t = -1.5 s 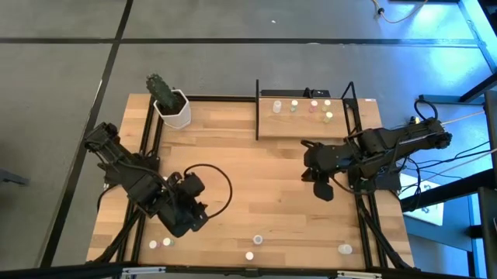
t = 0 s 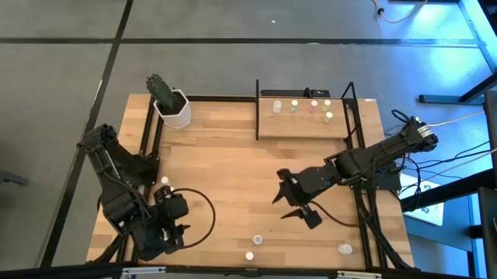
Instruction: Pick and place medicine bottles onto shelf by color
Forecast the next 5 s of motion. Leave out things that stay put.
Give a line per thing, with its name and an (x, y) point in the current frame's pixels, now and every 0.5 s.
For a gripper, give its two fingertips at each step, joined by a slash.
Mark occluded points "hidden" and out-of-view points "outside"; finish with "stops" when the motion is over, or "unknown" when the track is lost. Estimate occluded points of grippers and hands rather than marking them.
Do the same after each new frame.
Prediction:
robot's right gripper: (281, 217)/(273, 202) (274, 218)/(268, 203) (271, 219)/(266, 204) (274, 222)/(268, 208) (270, 232)/(263, 218) (264, 241)/(256, 228) stops

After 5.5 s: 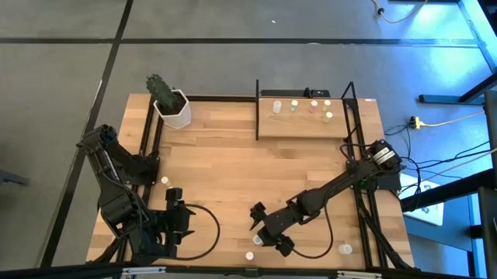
white medicine bottle: (258, 239) (258, 239) (257, 239) (257, 237) (256, 224) (256, 211) (257, 193) (262, 170) hidden hidden hidden
robot's left gripper: (195, 215)/(194, 231) (195, 215)/(194, 231) (195, 215)/(194, 231) (195, 215)/(194, 231) (195, 215)/(194, 231) (195, 215)/(194, 231) (199, 210)/(199, 225) (207, 197)/(210, 211) (211, 190)/(215, 204) (218, 165)/(226, 176) (219, 160)/(228, 171)
robot's right gripper: (262, 245)/(251, 230) (262, 248)/(252, 234) (259, 249)/(251, 236) (257, 245)/(253, 238) (255, 241)/(252, 234) (253, 221)/(253, 214) (252, 197)/(253, 189) (261, 152)/(265, 146) (272, 118)/(278, 114) stops

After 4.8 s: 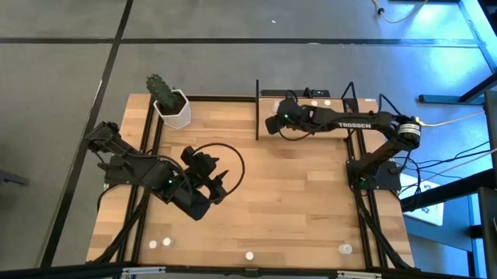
robot's right gripper: (275, 117)/(281, 114) (276, 115)/(282, 113) (275, 119)/(281, 116) (274, 118)/(281, 115) (273, 118)/(281, 115) (271, 117)/(280, 113) (277, 108)/(287, 103) (279, 125)/(285, 116) (279, 135)/(279, 134) (279, 135)/(279, 135) (278, 130)/(278, 130)

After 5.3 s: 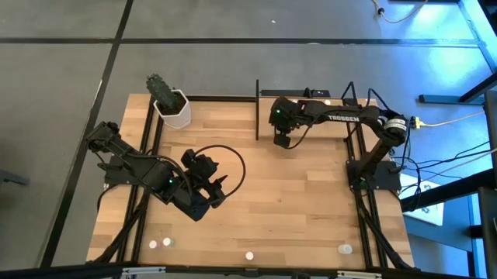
robot's left gripper: (219, 165)/(227, 176) (219, 165)/(227, 176) (218, 164)/(226, 175) (215, 171)/(222, 182) (206, 189)/(212, 200) (202, 197)/(207, 210) (201, 198)/(205, 211) (202, 197)/(206, 211) (211, 209)/(212, 224) (230, 233)/(231, 248) (230, 230)/(231, 245)
robot's right gripper: (278, 127)/(278, 127) (277, 121)/(277, 121) (276, 128)/(276, 128) (275, 158)/(275, 157) (287, 189)/(287, 189) (316, 209)/(316, 209) (320, 211)/(320, 209) (323, 212)/(323, 204) (325, 215)/(322, 203) (333, 222)/(328, 210) (333, 223)/(328, 210)

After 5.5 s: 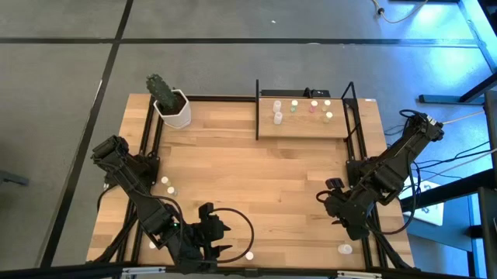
robot's right gripper: (333, 224)/(327, 211) (335, 223)/(328, 211) (339, 229)/(329, 213) (350, 238)/(336, 221) (355, 246)/(341, 229) (357, 255)/(342, 239) (353, 251)/(339, 235) (347, 249)/(337, 232) (342, 249)/(333, 231) (341, 252)/(333, 233) (340, 254)/(332, 236)

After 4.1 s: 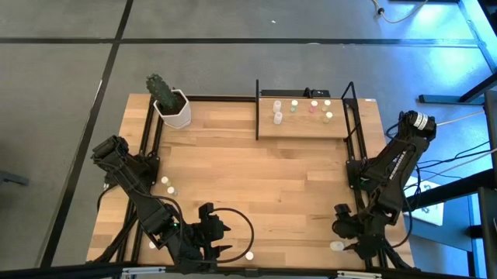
white medicine bottle: (337, 246) (337, 246) (337, 246) (336, 245) (328, 239) (303, 219) (284, 190) hidden hidden hidden (279, 183)
robot's left gripper: (230, 231)/(231, 246) (230, 231)/(231, 246) (230, 231)/(231, 246) (230, 230)/(231, 246) (230, 231)/(231, 246) (230, 230)/(231, 246) (230, 230)/(232, 245) (242, 209)/(246, 222) (245, 201)/(250, 214) stops
robot's right gripper: (344, 249)/(335, 231) (341, 252)/(332, 234) (339, 254)/(332, 235) (336, 251)/(332, 240) (327, 245)/(326, 236) (302, 226)/(302, 217) (281, 193)/(282, 186) (273, 188)/(273, 180) (273, 188)/(274, 181) (272, 191)/(274, 178) (277, 190)/(278, 177)

